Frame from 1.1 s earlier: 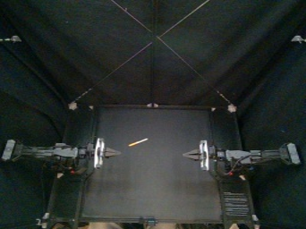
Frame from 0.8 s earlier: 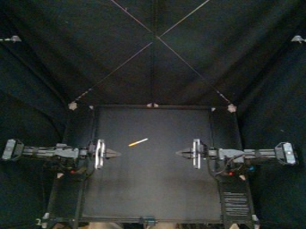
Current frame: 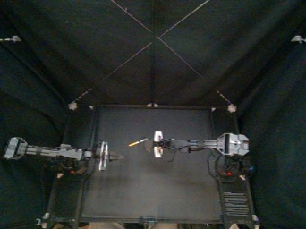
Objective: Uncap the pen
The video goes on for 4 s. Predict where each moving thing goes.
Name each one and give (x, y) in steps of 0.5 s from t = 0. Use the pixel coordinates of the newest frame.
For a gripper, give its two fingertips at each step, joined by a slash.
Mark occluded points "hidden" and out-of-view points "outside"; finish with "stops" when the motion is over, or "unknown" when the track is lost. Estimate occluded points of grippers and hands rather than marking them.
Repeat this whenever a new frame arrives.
white pen with orange cap: (138, 142) (138, 142) (138, 142) (138, 142) (141, 141) (138, 147) (138, 153) stops
robot's left gripper: (121, 158)/(121, 158) (121, 158)/(121, 158) (121, 158)/(121, 158) (121, 157)/(121, 157) (121, 153)/(121, 155) (122, 146)/(122, 157) (127, 148)/(127, 159) (131, 147)/(131, 157) (131, 149)/(131, 152)
robot's right gripper: (152, 148)/(152, 146) (147, 146)/(147, 138) (147, 144)/(147, 136) (148, 145)/(148, 138) (151, 146)/(151, 143) (150, 152)/(150, 149) (150, 156)/(150, 153) stops

